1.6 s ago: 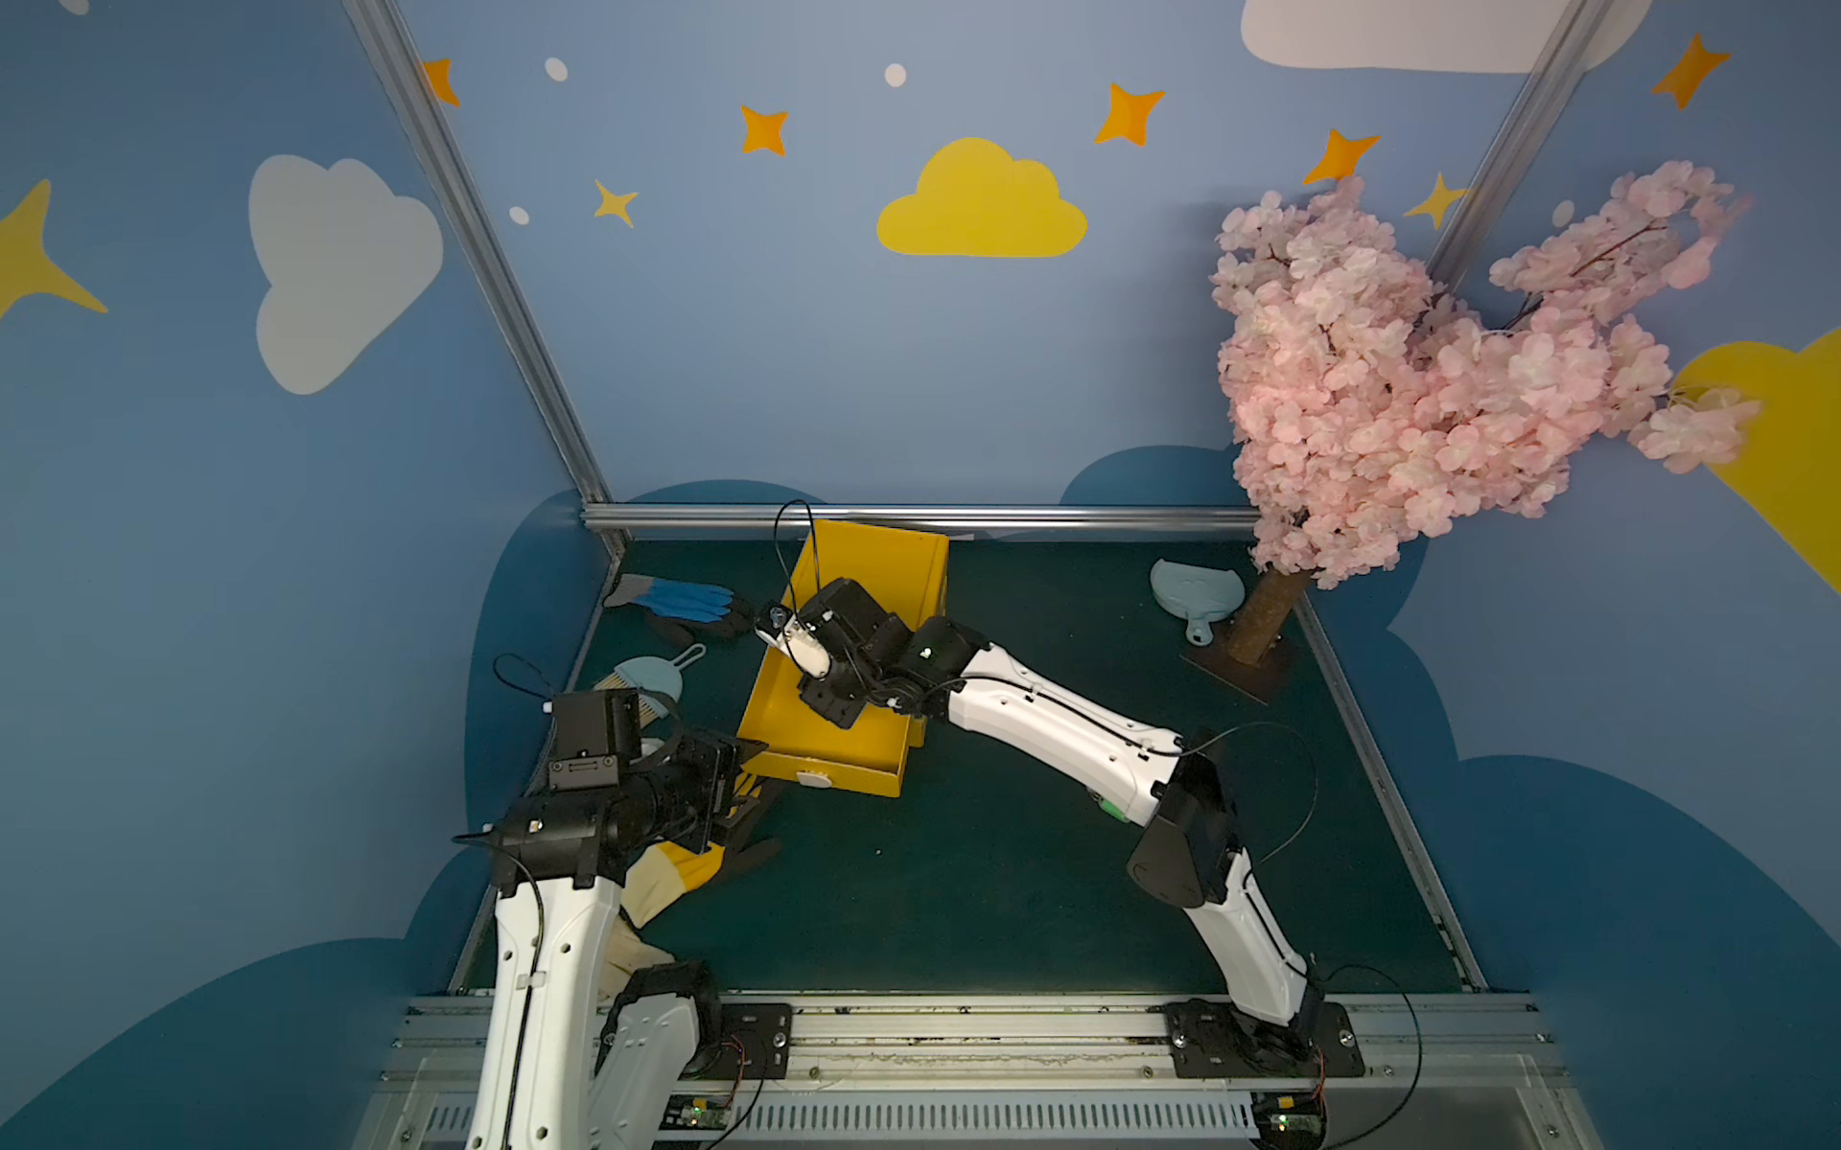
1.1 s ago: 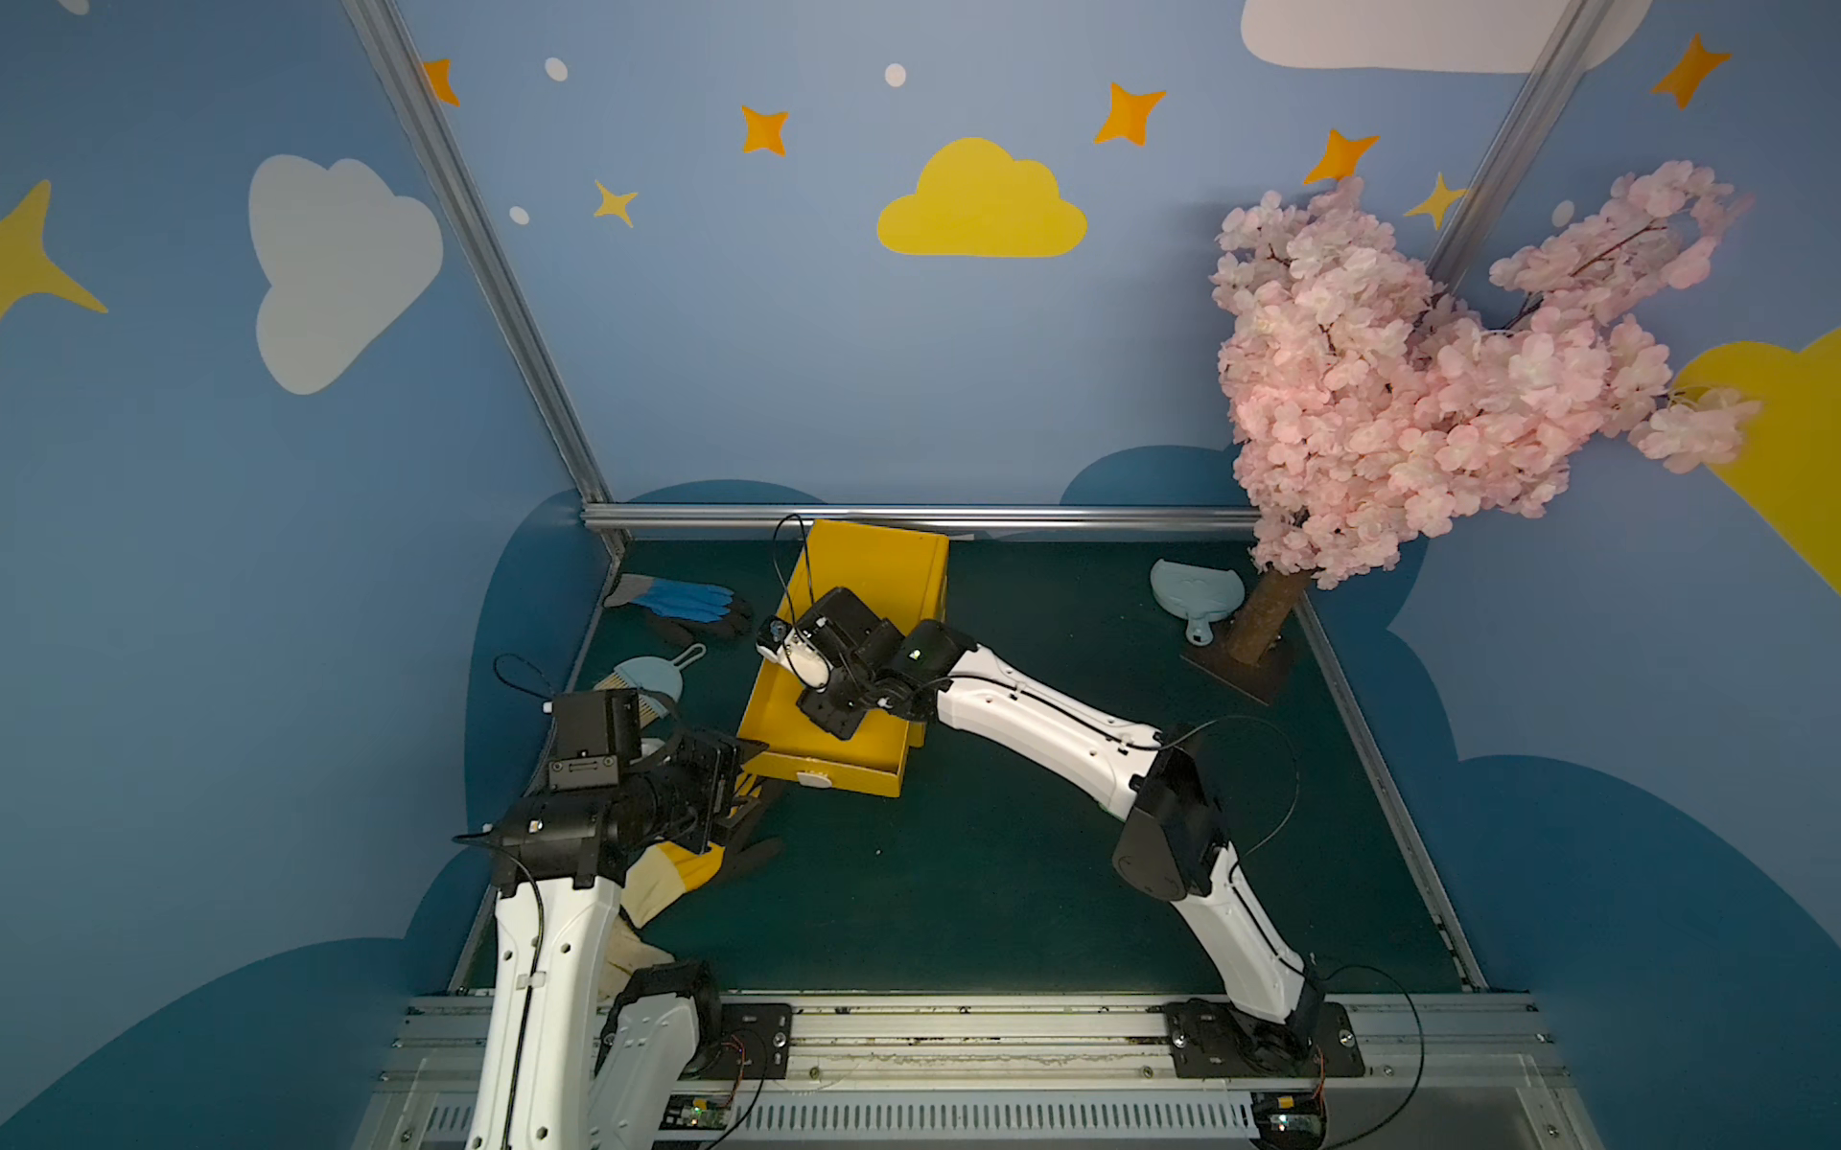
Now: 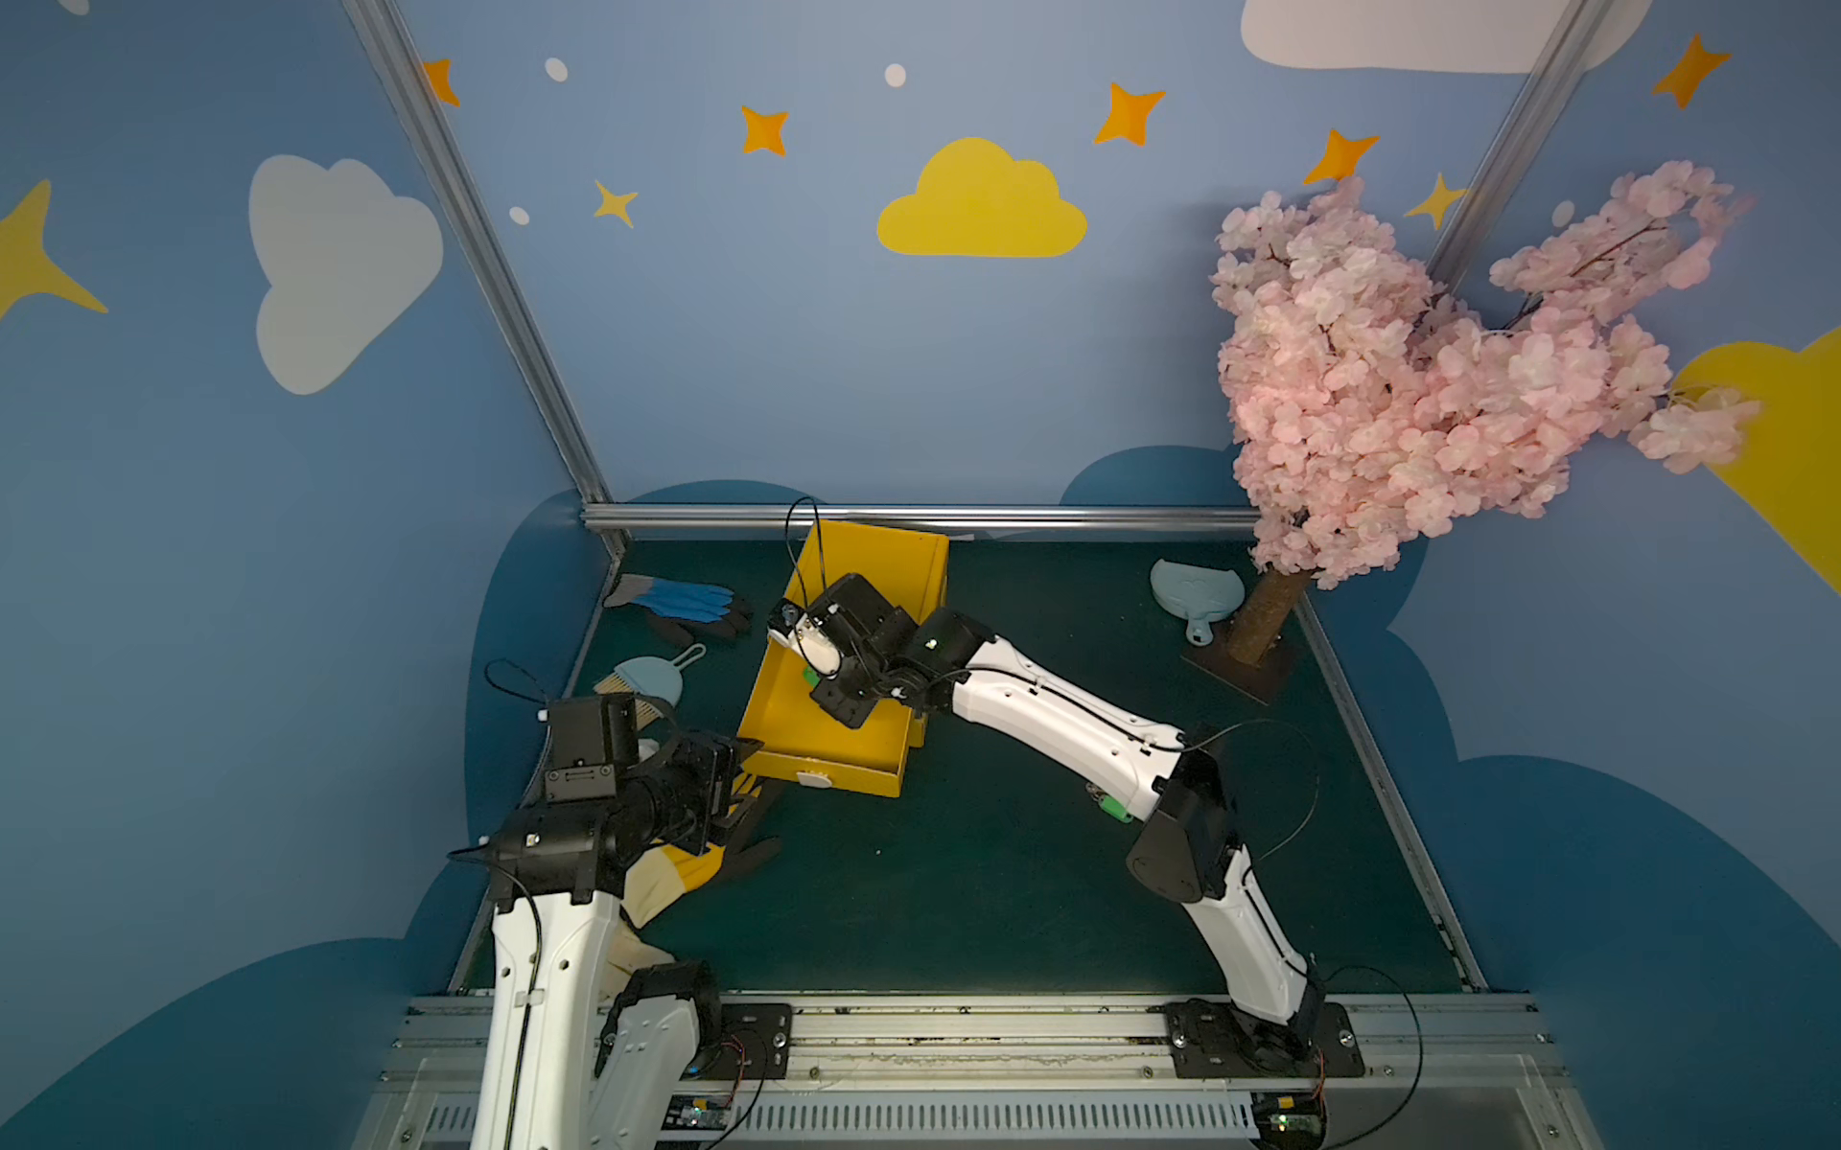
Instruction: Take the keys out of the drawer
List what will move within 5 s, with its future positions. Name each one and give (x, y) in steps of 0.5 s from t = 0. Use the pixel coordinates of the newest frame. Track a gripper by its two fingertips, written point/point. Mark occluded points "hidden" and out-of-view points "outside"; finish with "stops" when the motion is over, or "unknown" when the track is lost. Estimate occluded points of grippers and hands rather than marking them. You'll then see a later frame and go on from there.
robot's left gripper: (749, 793)/(757, 744) (746, 786)/(754, 738) (747, 786)/(754, 738) (750, 785)/(758, 736) (750, 782)/(758, 733) (737, 726)/(751, 679) (856, 640)/(884, 606) (1001, 640)/(1036, 615) (1039, 665)/(1077, 642) (1014, 669)/(1053, 647) (889, 700)/(911, 692)
robot's right gripper: (829, 678)/(829, 678) (815, 689)/(835, 662) (806, 708)/(824, 682) (819, 694)/(827, 683) (822, 684)/(830, 674) (831, 633)/(840, 623) (957, 623)/(968, 615) (1098, 720)/(1109, 716) (1134, 776)/(1145, 776) (1110, 734)/(1137, 735) (1044, 636)/(1057, 636)

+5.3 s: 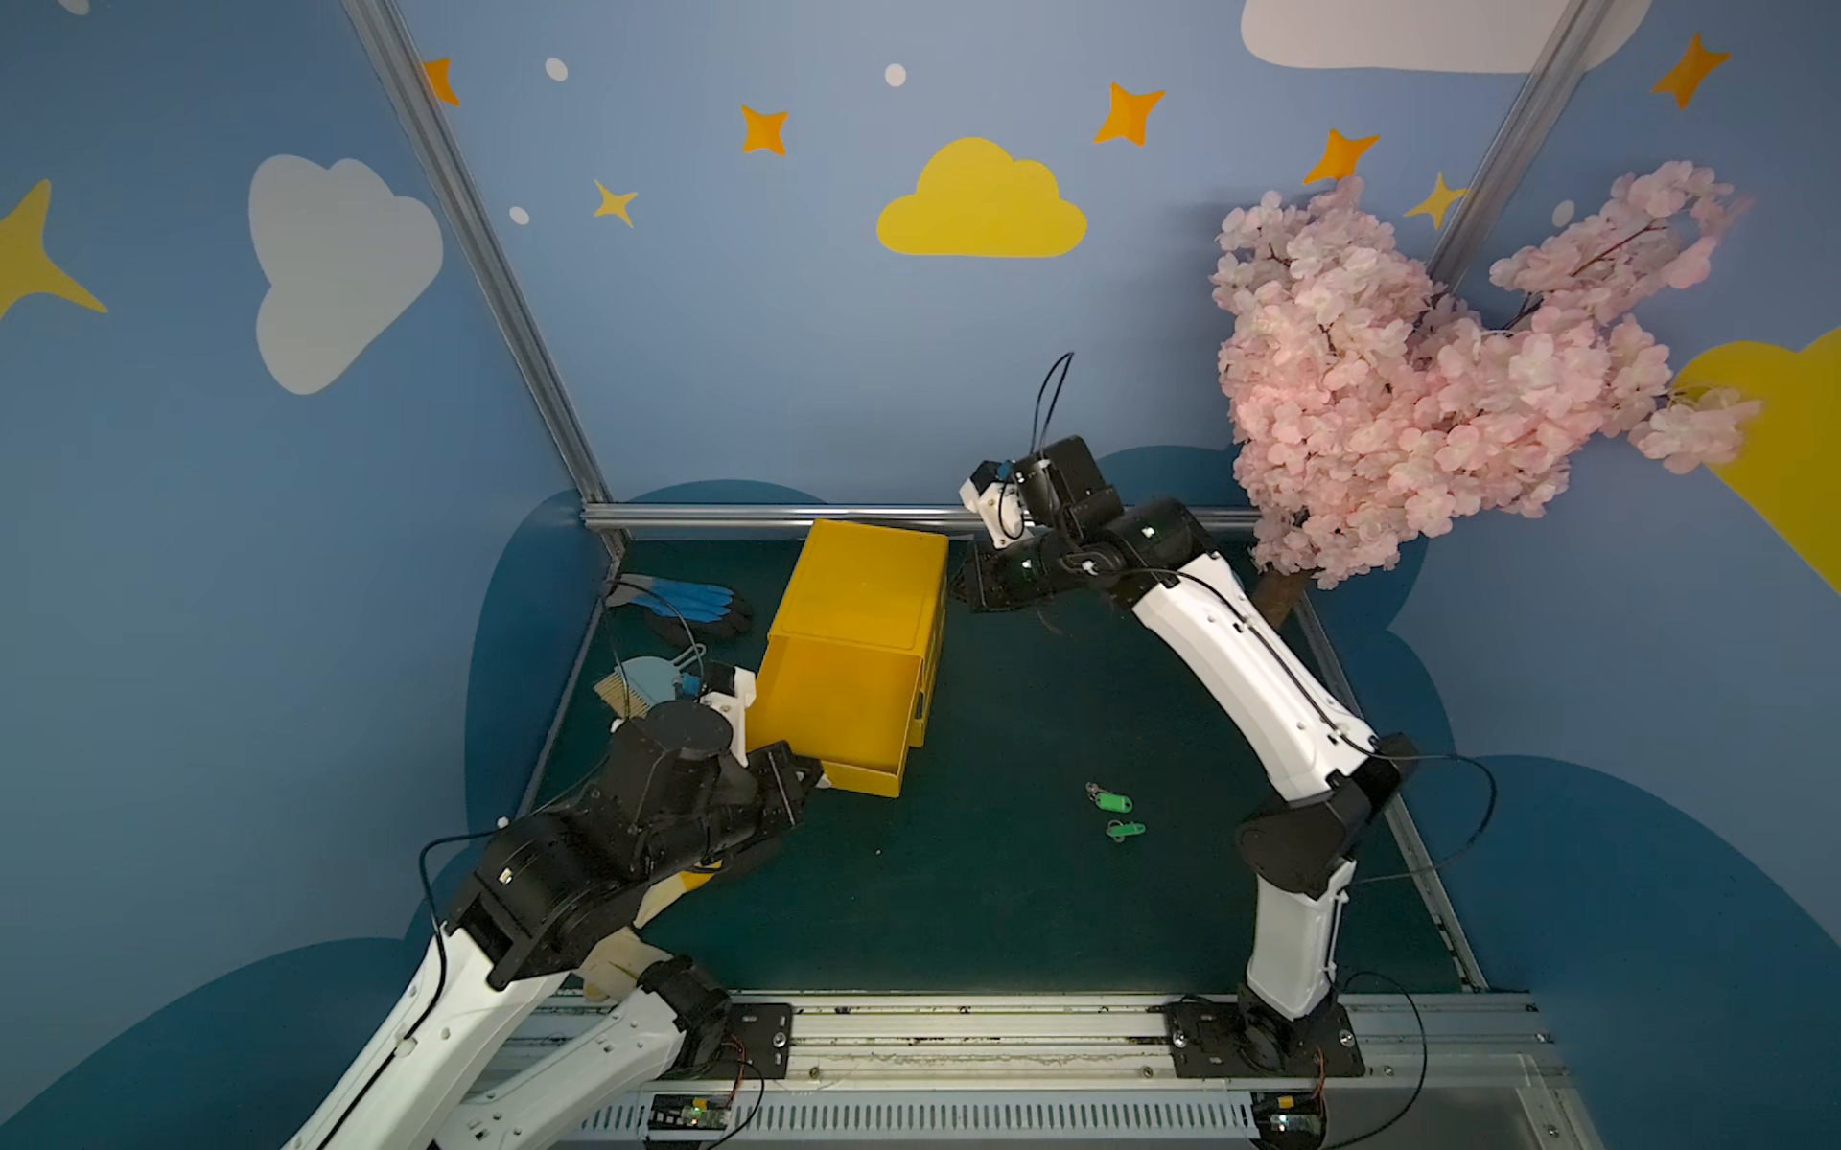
yellow drawer: (831, 716) (831, 716) (832, 715) (833, 712) (840, 696) (851, 659) (858, 631) stops
robot's left gripper: (818, 767)/(820, 766) (818, 829)/(818, 829) (829, 819)/(829, 819) (840, 798)/(841, 798) (841, 758)/(842, 757) (848, 710)/(849, 710) (859, 675)/(860, 675) (862, 673)/(866, 670) (848, 697)/(858, 688) (812, 769)/(825, 744) (845, 743)/(851, 727)
robot's right gripper: (948, 591)/(951, 591) (906, 617)/(907, 617) stops

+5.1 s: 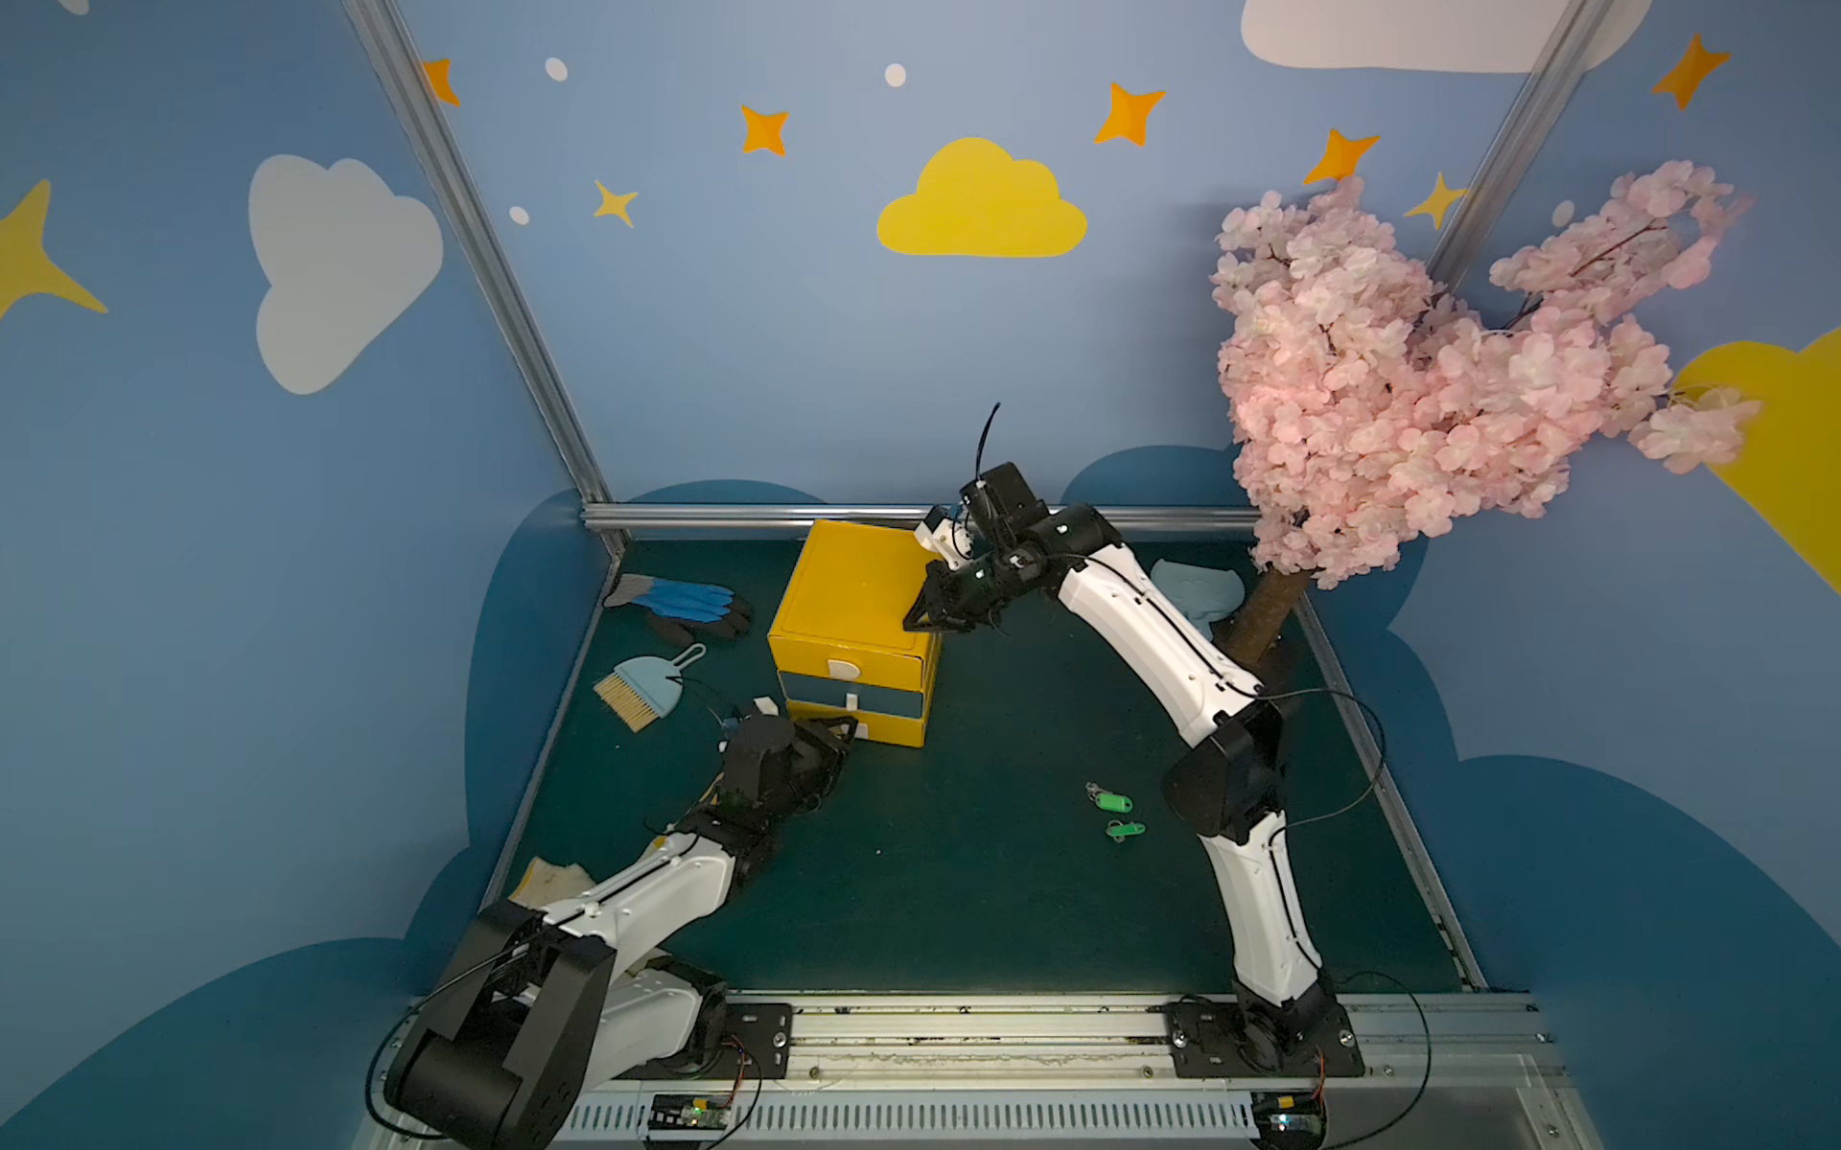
blue drawer: (857, 658) (858, 658) (860, 655) (857, 667) (843, 720) (840, 736) stops
key with black tag: hidden hidden hidden hidden (869, 726) (866, 751) (865, 763) stops
robot's left gripper: (846, 735)/(852, 719) (853, 713)/(856, 704) (856, 703)/(858, 697) (854, 706)/(854, 705) (828, 774)/(828, 774) (830, 800)/(830, 800) (825, 824)/(831, 807) (782, 803)/(794, 776) (767, 794)/(789, 768) (756, 801)/(781, 777) (749, 826)/(772, 801)
robot's right gripper: (905, 627)/(908, 627) (905, 627)/(909, 627) (912, 625)/(915, 626) (913, 626)/(916, 626) (911, 624)/(915, 624) (912, 624)/(916, 624) (912, 621)/(918, 621) (911, 614)/(922, 611) (869, 727)/(883, 712) (865, 755)/(883, 736) (865, 766)/(882, 746)

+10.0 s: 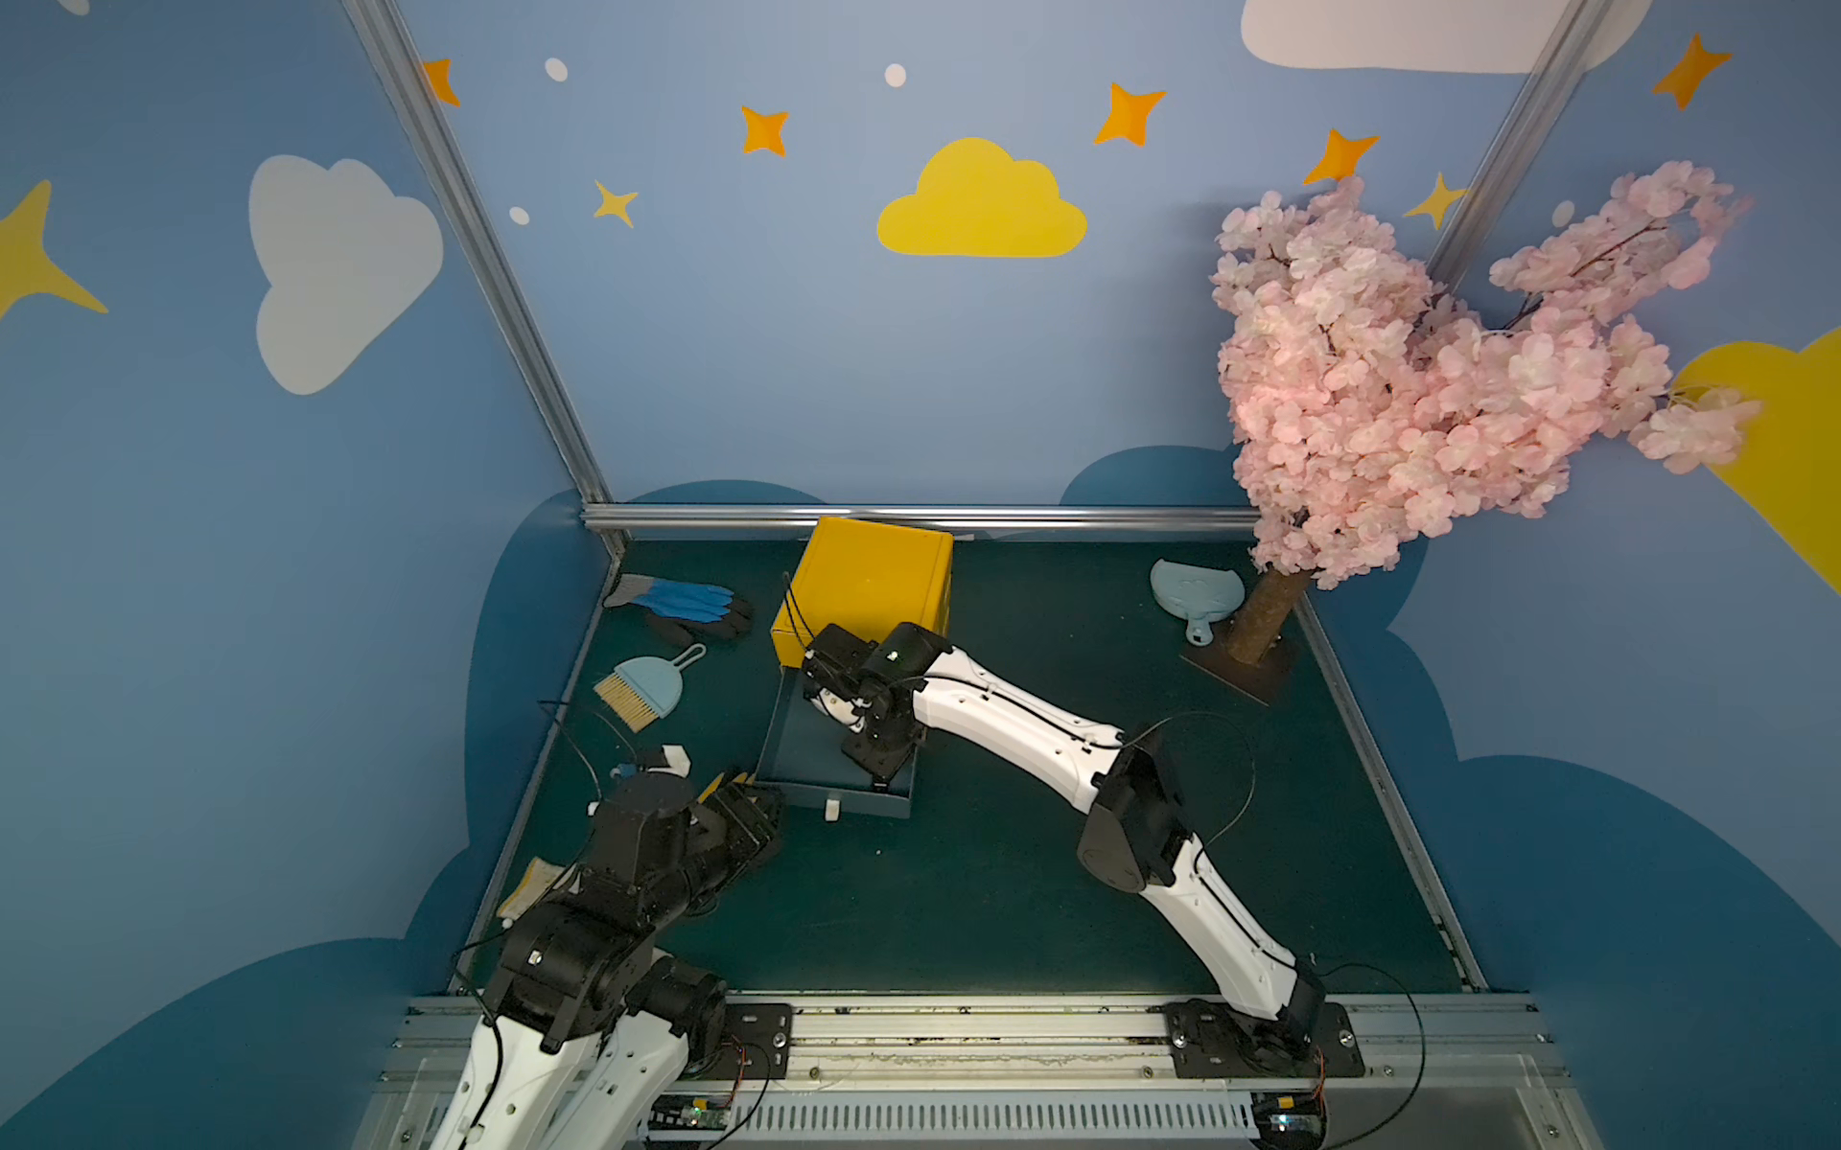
key with black tag: (883, 776) (885, 775) (887, 774) (889, 773) (889, 773) (889, 773) (893, 771) hidden hidden hidden (1007, 788)
robot's left gripper: (755, 819)/(780, 793) (756, 818)/(781, 791) (755, 817)/(780, 790) (753, 816)/(779, 790) (750, 814)/(778, 790) (750, 815)/(778, 790) (753, 810)/(781, 786) (770, 770)/(799, 750) (803, 738)/(830, 721) (820, 737)/(846, 719) (801, 748)/(825, 729)
robot's right gripper: (884, 755)/(886, 752) (880, 753)/(881, 753) (859, 752)/(872, 733) (858, 757)/(873, 732) (869, 767)/(884, 743) (880, 752)/(883, 747) (882, 745)/(882, 745) (893, 708)/(893, 708) (1011, 772)/(1011, 772) (1008, 763)/(1017, 757) (927, 725)/(942, 711)

